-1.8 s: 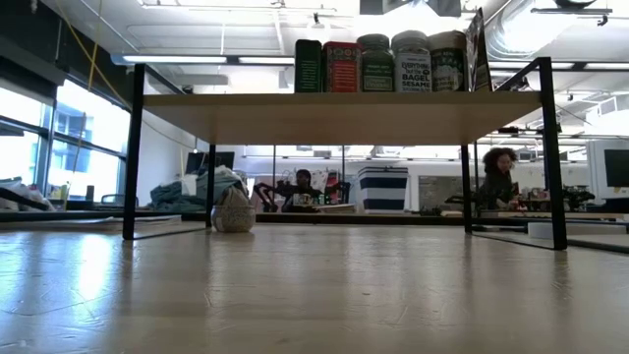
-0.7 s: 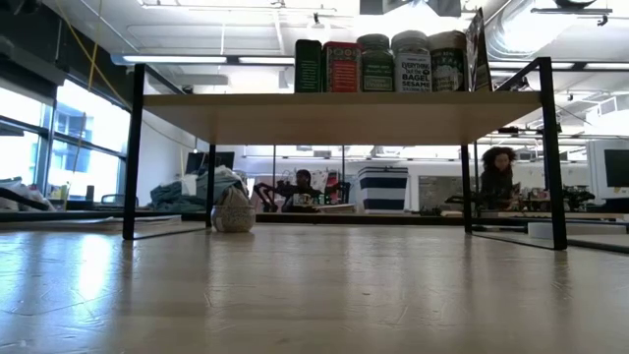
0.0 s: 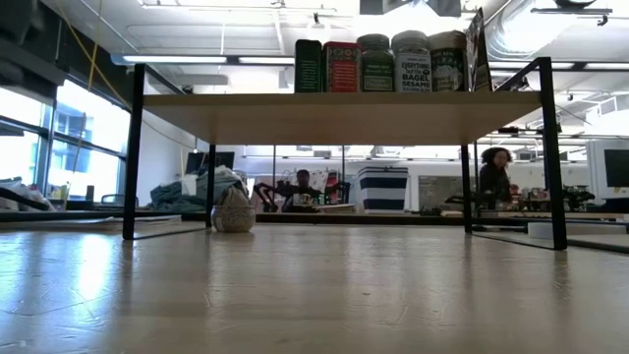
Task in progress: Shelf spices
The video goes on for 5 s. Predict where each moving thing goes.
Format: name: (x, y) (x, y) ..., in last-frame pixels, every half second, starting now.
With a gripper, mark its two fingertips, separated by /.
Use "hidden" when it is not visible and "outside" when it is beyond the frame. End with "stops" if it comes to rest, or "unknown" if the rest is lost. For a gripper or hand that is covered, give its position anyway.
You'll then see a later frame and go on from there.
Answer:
orange spice bottle with black cap: hidden hidden (221, 0) (239, 43) (234, 60) (233, 62) (237, 63) stops
robot's left gripper: outside outside outside (243, 44)/(232, 35) (232, 60)/(219, 43) (231, 61)/(221, 44) (236, 62)/(228, 45) (239, 65)/(232, 49) (236, 73)/(222, 48) (240, 47)/(235, 32) (224, 21)/(223, 4)

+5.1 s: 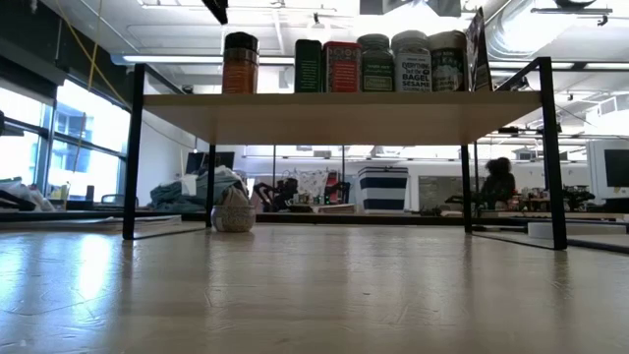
orange spice bottle with black cap: (240, 67) (240, 67) (240, 67) (240, 67) (259, 68) (261, 68) (267, 61) (269, 59) (272, 59) (277, 62) (277, 62)
robot's left gripper: (225, 24)/(225, 11) (208, 80)/(208, 80) (212, 63)/(212, 63) (216, 80)/(216, 80) (240, 86)/(240, 86) (267, 84)/(267, 84) (259, 77)/(259, 77) (244, 68)/(244, 68) (245, 70)/(245, 70) (250, 77)/(250, 77) outside

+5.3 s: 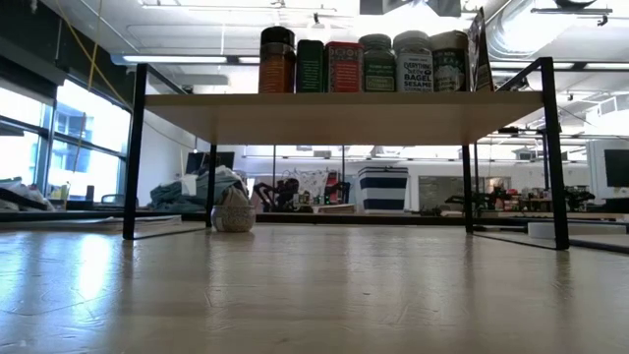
small glass spice jar: hidden hidden hidden hidden hidden hidden (180, 25) (219, 75) (236, 82) stops
robot's left gripper: outside outside outside outside outside (13, 8)/outside (187, 32)/(182, 16) (216, 101)/(204, 95) (234, 103)/(215, 92) (203, 71)/(191, 55) outside

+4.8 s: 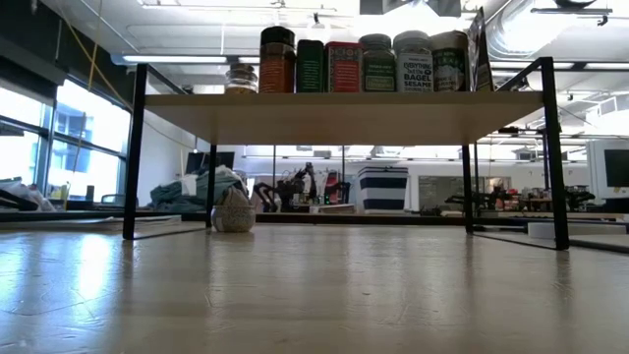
robot's left gripper: outside outside outside (181, 12)/(181, 12) (188, 44)/(188, 44) (189, 45)/(189, 45) (182, 79)/(182, 79) (183, 112)/(183, 112) (179, 110)/(179, 110) (161, 143)/(161, 143) (162, 137)/(162, 137)
robot's right gripper: outside outside outside outside (510, 83)/(510, 83) (485, 75)/(485, 75) (475, 112)/(475, 112) (473, 128)/(473, 128) (472, 134)/(472, 134) (472, 145)/(472, 145) (476, 112)/(476, 112)

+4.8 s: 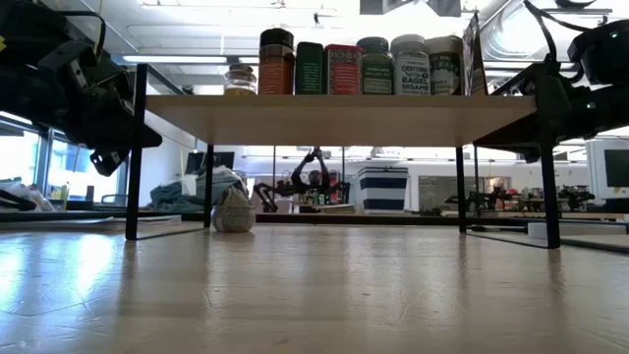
robot's left gripper: (161, 143)/(161, 143) (162, 105)/(162, 104) (159, 86)/(159, 85) (159, 85)/(158, 85) (159, 85)/(158, 85) (157, 83)/(156, 83) (147, 73)/(147, 73) stops
robot's right gripper: (472, 145)/(472, 145) (479, 84)/(479, 84) (487, 82)/(487, 82) stops

